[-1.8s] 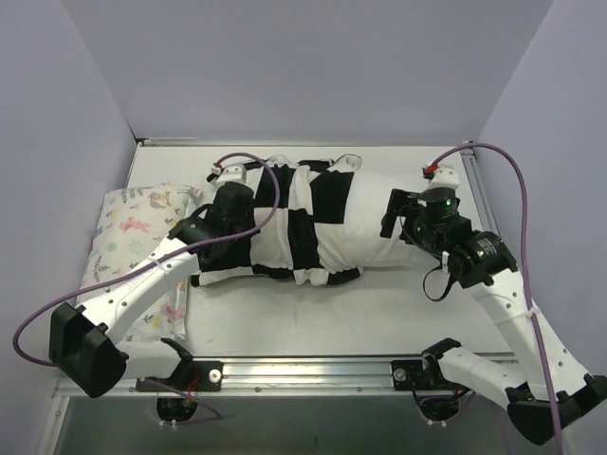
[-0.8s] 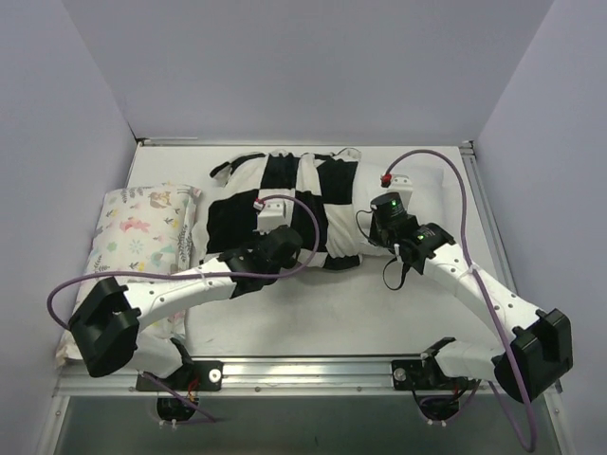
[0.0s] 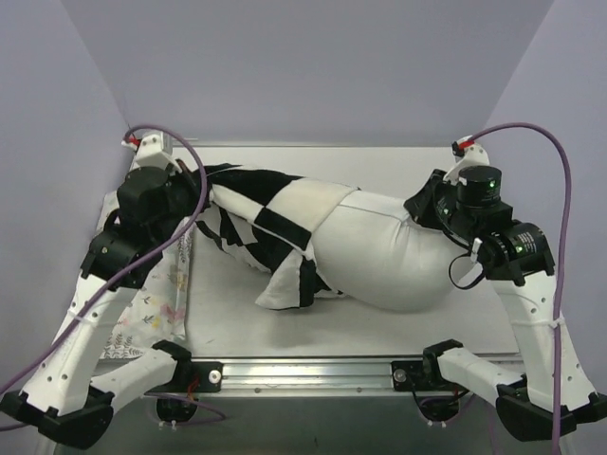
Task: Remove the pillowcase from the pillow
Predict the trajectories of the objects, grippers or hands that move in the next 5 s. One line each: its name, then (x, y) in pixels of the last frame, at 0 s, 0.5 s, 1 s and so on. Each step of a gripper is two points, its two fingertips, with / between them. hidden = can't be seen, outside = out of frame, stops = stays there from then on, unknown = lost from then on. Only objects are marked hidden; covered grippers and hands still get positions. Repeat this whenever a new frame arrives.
white pillow: (353, 243) (356, 262) (352, 248) (351, 246) (348, 234) (342, 234) (352, 231) (361, 232) (368, 232) (375, 230) (372, 219)
black and white checkered pillowcase: (271, 229) (273, 248) (280, 239) (278, 239) (256, 228) (257, 231) (268, 230) (277, 233) (278, 231) (276, 225) (271, 219)
robot's left gripper: (208, 180)/(208, 180) (257, 180)/(270, 179) (273, 191)/(302, 198) (314, 250)/(315, 251) (231, 215)/(231, 215) (253, 231)/(253, 231) (269, 233)/(270, 233) (275, 260)/(307, 266) (268, 229)/(268, 229) (230, 204)/(230, 204) (283, 172)/(292, 173)
robot's right gripper: (408, 202)/(411, 203) (374, 204)/(403, 208) (380, 201)/(420, 204) (377, 258)/(383, 258) (400, 233)/(403, 234) (366, 237)/(404, 235) (343, 259)/(355, 256) (349, 240)/(353, 240) (360, 226)/(364, 225) (378, 209)/(381, 209) (343, 188)/(364, 187)

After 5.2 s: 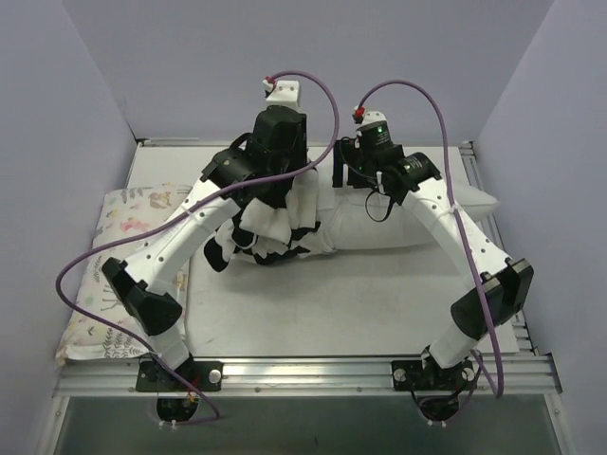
white pillow: (368, 211) (364, 254) (362, 264) (363, 263) (367, 262) (365, 255) (376, 250) (369, 248) (380, 236) (381, 232) (367, 235)
black and white checkered pillowcase: (268, 216) (271, 260) (270, 275) (270, 274) (270, 273) (273, 271) (304, 281) (301, 277) (298, 267) (294, 260) (277, 258)
robot's left gripper: (283, 145)/(301, 146) (279, 178)/(300, 180) (250, 173)/(284, 177) (286, 207)/(317, 217) (285, 193)/(314, 200) (294, 195)/(319, 204) (278, 171)/(308, 179) (279, 208)/(312, 215) (281, 227)/(290, 227) (276, 200)/(276, 200) (285, 219)/(317, 228)
robot's right gripper: (335, 178)/(363, 177) (341, 238)/(378, 227) (338, 294)/(376, 277) (341, 321)/(380, 305) (350, 303)/(386, 294) (345, 271)/(349, 269) (370, 226)/(374, 226) (349, 188)/(374, 193) (351, 221)/(387, 223) (365, 236)/(379, 238) (341, 238)/(344, 238)

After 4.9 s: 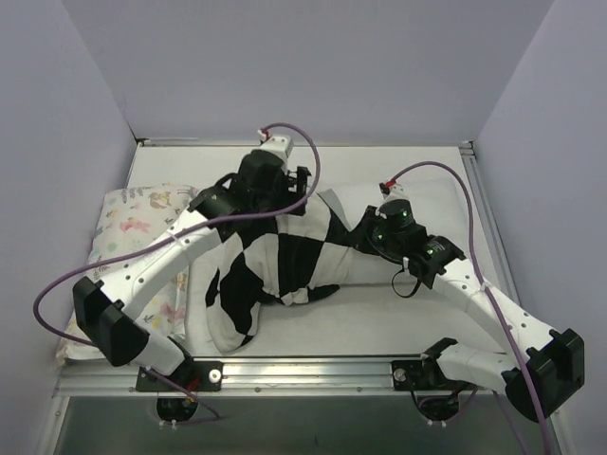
white pillow: (367, 234) (365, 237) (362, 235) (370, 221) (375, 226) (368, 244) (378, 237) (409, 224) (412, 226) (377, 220) (365, 226)
black and white checkered pillowcase: (280, 260) (271, 254) (270, 253) (267, 233) (267, 235) (260, 237) (263, 238) (266, 239) (268, 238) (272, 244) (272, 248)
robot's left gripper: (273, 194)/(306, 200) (294, 237)/(301, 239) (290, 230)/(290, 230) (234, 201)/(234, 201) (226, 206)/(226, 206) (245, 220)/(245, 220) (243, 218)/(243, 218) (228, 210)/(228, 210) (219, 210)/(219, 210) (225, 231)/(225, 231) (216, 219)/(241, 215)
robot's right gripper: (347, 238)/(349, 238) (329, 238)/(358, 242) (355, 235)/(373, 237) (402, 212)/(405, 214) (410, 217)/(413, 218) (320, 227)/(358, 216) (317, 227)/(319, 226) (378, 217)/(382, 218) (393, 209)/(397, 210) (348, 170)/(351, 171) (315, 178)/(349, 181)

